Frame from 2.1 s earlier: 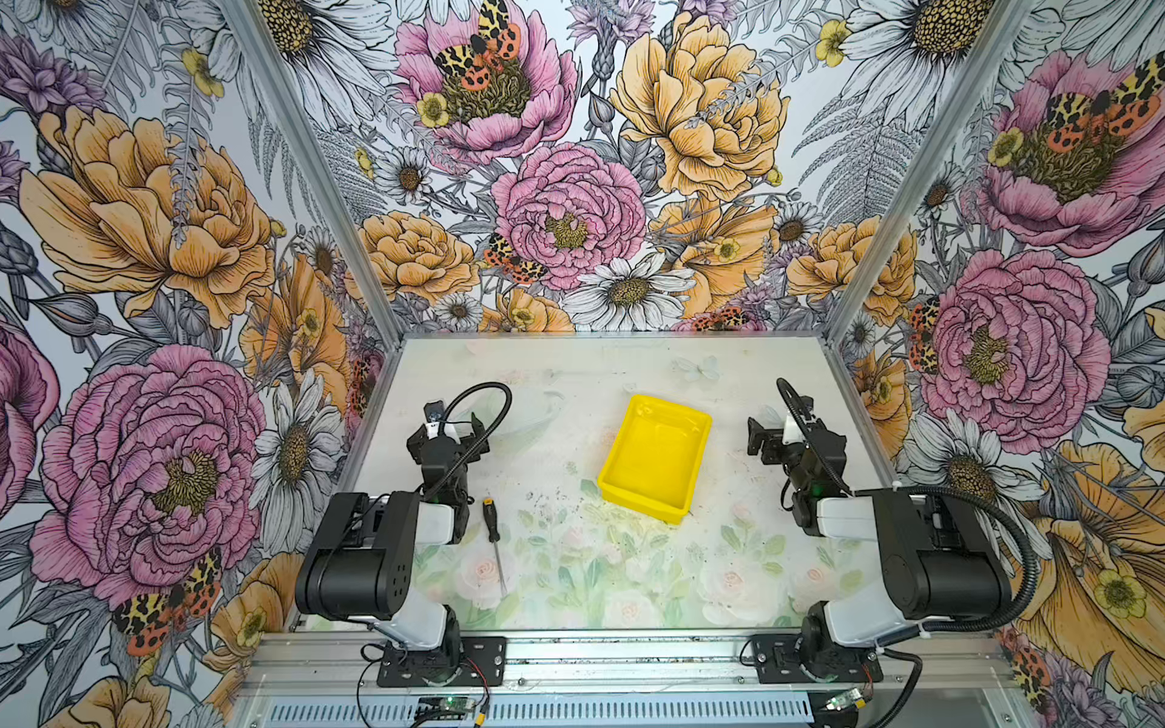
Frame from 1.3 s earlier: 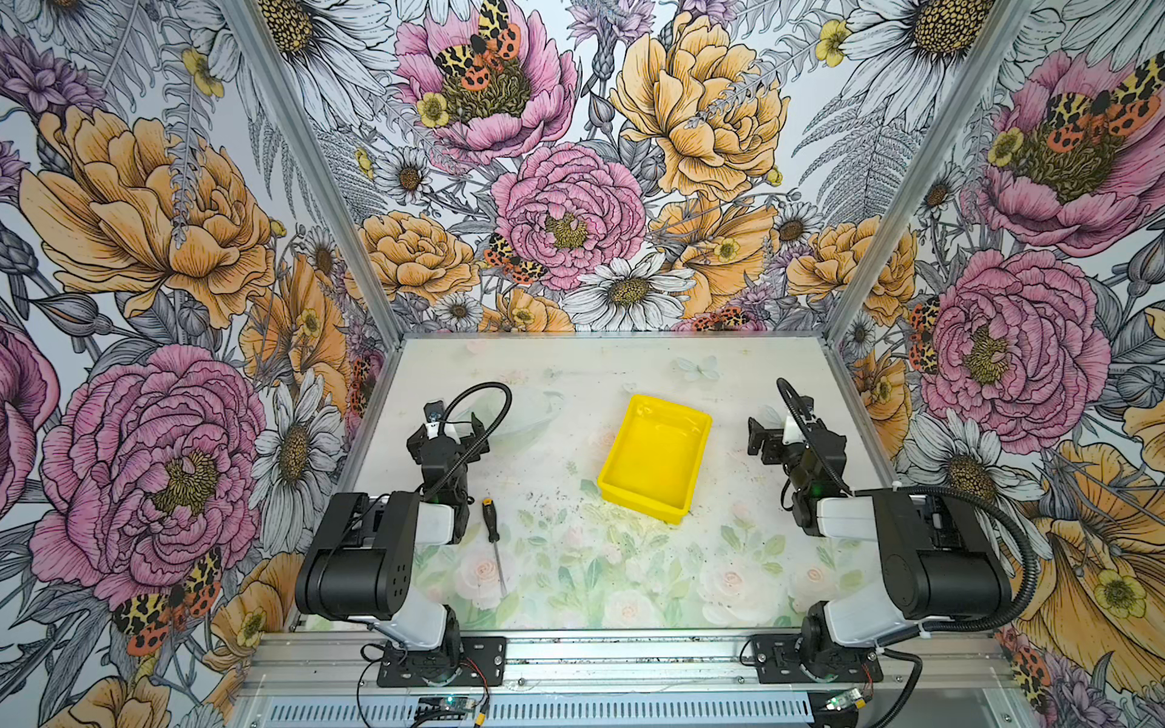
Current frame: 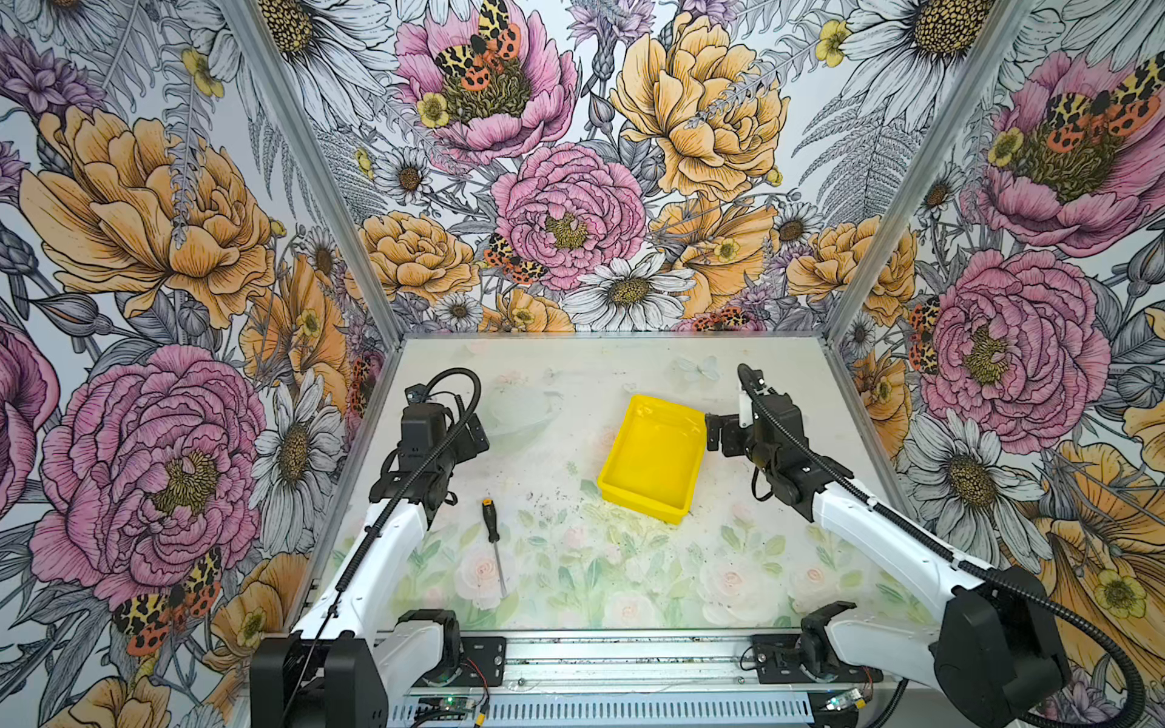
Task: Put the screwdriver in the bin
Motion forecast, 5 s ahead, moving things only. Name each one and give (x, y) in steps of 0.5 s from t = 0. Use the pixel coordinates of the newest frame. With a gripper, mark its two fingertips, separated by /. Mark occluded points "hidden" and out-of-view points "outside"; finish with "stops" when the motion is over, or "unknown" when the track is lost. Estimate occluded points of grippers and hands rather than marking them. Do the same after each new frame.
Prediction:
black-handled screwdriver: (495, 542) (495, 542) (496, 542) (498, 541) (499, 541) (531, 503) (564, 466) (593, 452) (621, 452) (648, 453) (646, 457)
left gripper: (426, 426)/(477, 422) (466, 466)/(515, 466) (473, 484)/(511, 483) (479, 502)/(507, 500) (486, 521)/(502, 517) (520, 485)/(536, 482) (554, 449)/(569, 447) (585, 435)/(599, 434) (614, 436)/(627, 437) (643, 437)/(655, 439) (643, 440)/(655, 442)
right gripper: (708, 419)/(754, 419) (635, 479)/(677, 460) (623, 499)/(655, 472) (611, 520)/(633, 484) (599, 541)/(612, 495) (632, 513)/(659, 476) (666, 486)/(706, 457) (685, 473)/(732, 452) (695, 471)/(744, 455) (704, 468)/(755, 459) (706, 466)/(757, 457)

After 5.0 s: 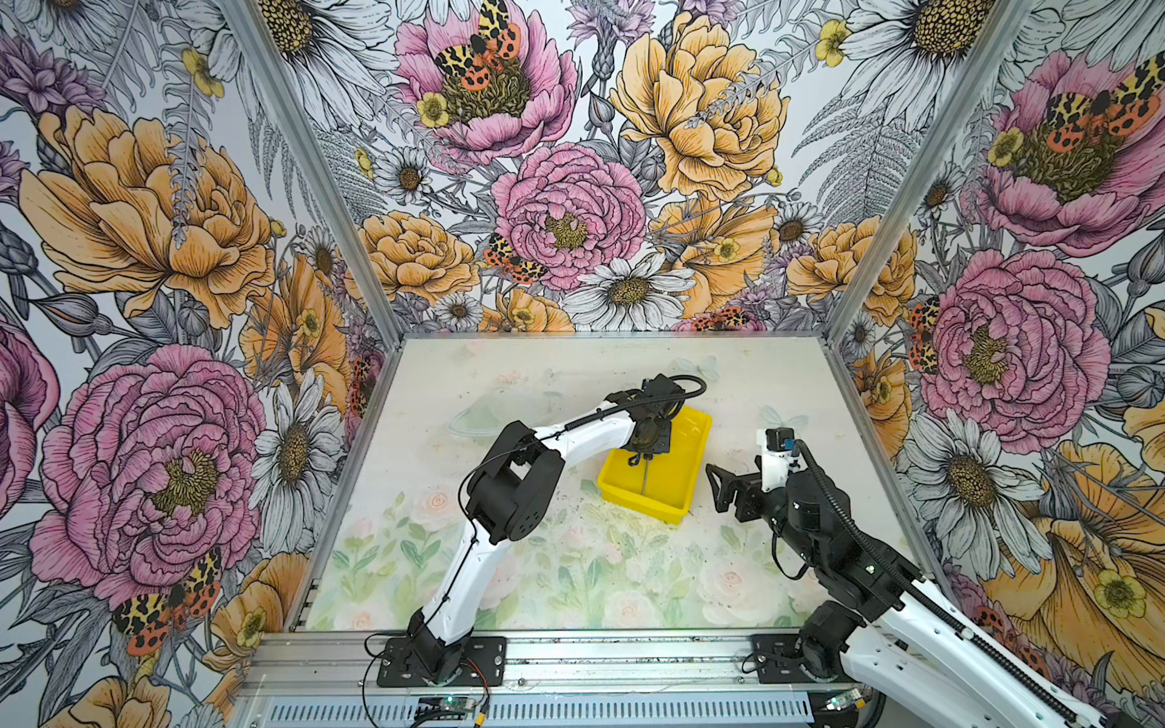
left gripper: (643, 440)/(655, 442) (632, 433)/(670, 439) (600, 429)/(647, 430) (518, 440)/(567, 442) (438, 451)/(490, 449) (412, 450)/(466, 443) (416, 439)/(468, 430) (427, 423)/(478, 414) stops
right gripper: (706, 466)/(757, 457) (710, 464)/(761, 457) (731, 452)/(782, 451) (760, 451)/(811, 455) (771, 456)/(823, 460) (768, 445)/(820, 447) (761, 427)/(812, 428) (755, 418)/(805, 420) stops

